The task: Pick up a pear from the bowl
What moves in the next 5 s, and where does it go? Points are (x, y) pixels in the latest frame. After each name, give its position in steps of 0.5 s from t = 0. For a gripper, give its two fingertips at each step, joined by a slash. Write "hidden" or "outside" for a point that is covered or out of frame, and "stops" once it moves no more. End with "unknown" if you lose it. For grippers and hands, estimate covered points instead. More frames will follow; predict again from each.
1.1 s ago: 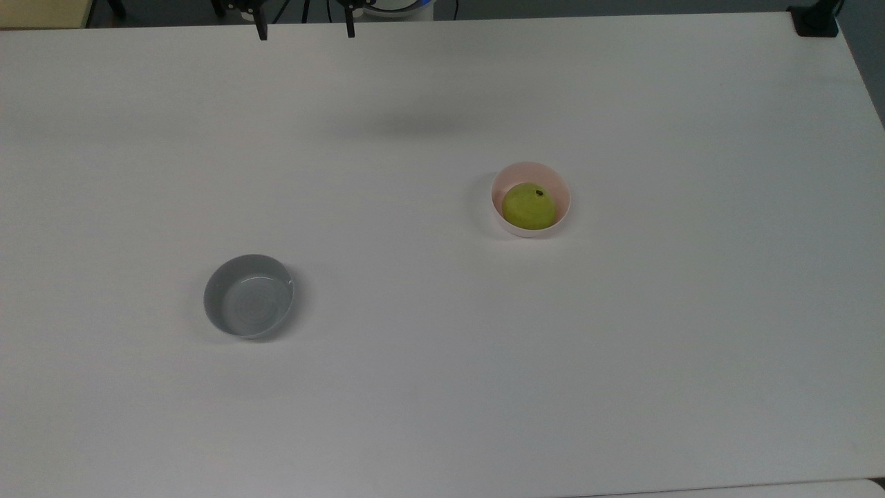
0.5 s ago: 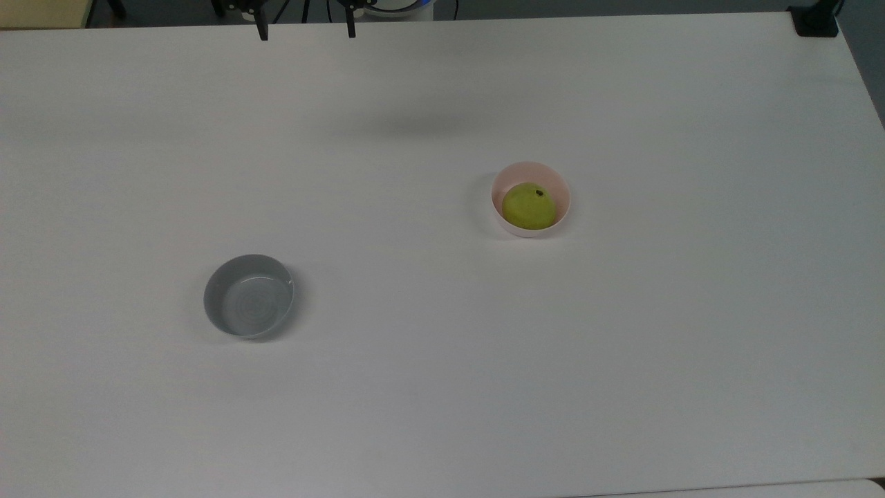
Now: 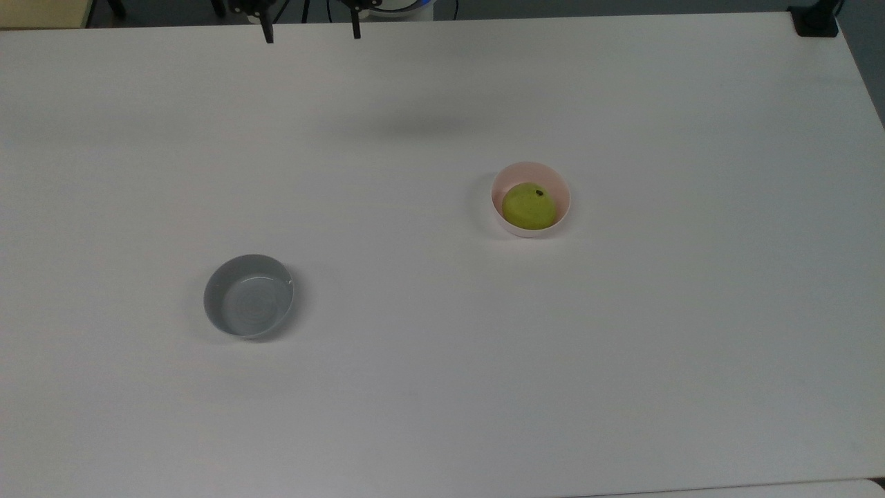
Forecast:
green pear: (530, 206) (530, 206) (530, 206) (530, 206) (530, 206) (529, 207) (529, 208) (536, 203) (524, 176) (437, 153) (315, 147)
gripper: (276, 38)/(354, 35) (363, 87)/(434, 72) (449, 149)/(510, 129) (487, 195)/(541, 173) (502, 209)/(553, 188) (509, 210)/(542, 196) (513, 210)/(541, 198) (521, 202)/(550, 190) (515, 168)/(546, 156) (424, 140)/(461, 130) (284, 131)/(324, 122)

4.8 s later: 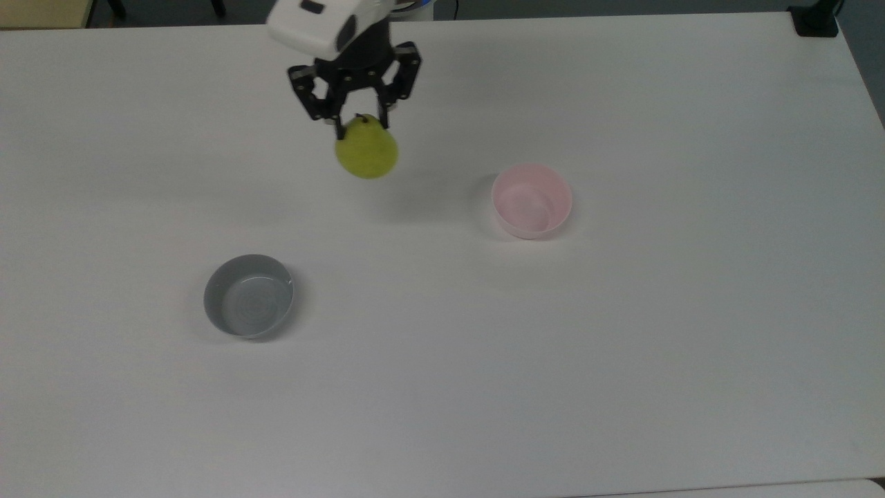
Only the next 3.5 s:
green pear: (365, 147) (276, 153) (271, 193) (274, 205) stops
gripper: (341, 133)/(380, 125) (246, 140)/(284, 132) (247, 186)/(281, 180) (249, 197)/(283, 190) (230, 179)/(291, 169) (203, 77)/(279, 76) (262, 32)/(340, 31) (265, 39)/(342, 38)

